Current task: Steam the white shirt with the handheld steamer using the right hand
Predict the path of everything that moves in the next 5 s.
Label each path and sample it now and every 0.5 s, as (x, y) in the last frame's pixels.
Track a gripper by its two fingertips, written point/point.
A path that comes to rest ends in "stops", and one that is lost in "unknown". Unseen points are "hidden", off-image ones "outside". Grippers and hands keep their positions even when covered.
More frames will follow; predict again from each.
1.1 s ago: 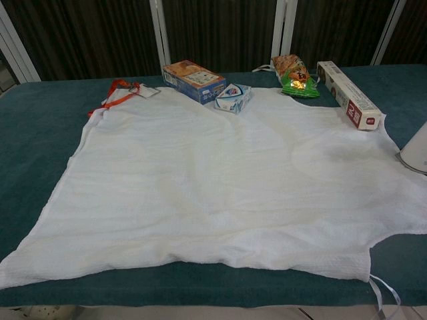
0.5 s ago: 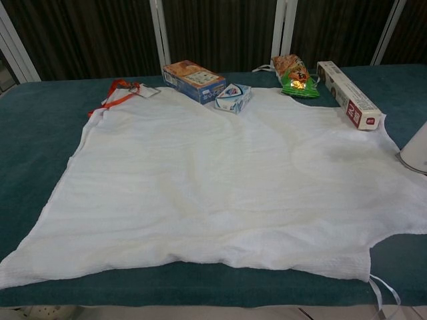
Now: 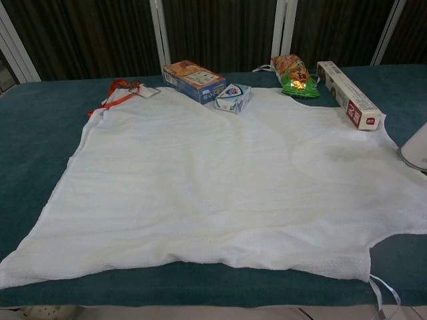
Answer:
white handheld steamer: (417, 152) (418, 151) (418, 155) (418, 157) (416, 136) (377, 118) (344, 117) (334, 124) (331, 140) (326, 149) (318, 137)
right gripper: outside outside outside outside outside (375, 121)/(378, 105) (362, 121)/(364, 106) (348, 128)/(347, 111) (349, 145)/(343, 127) (347, 154)/(339, 136) (336, 141)/(330, 123)

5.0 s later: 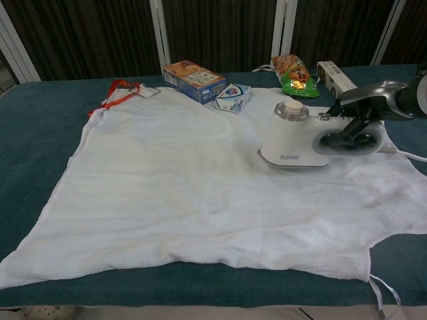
white handheld steamer: (318, 137) (294, 143) (294, 164) (293, 182) (319, 159) (363, 139) (395, 137) (405, 144) (406, 145) (410, 145) (410, 145)
right gripper: (336, 141)/(330, 123) (312, 146)/(306, 129) (315, 168)/(306, 148) (320, 184)/(305, 162) (342, 161)/(330, 140) (390, 141)/(382, 122) (422, 136)/(417, 117) outside outside outside outside

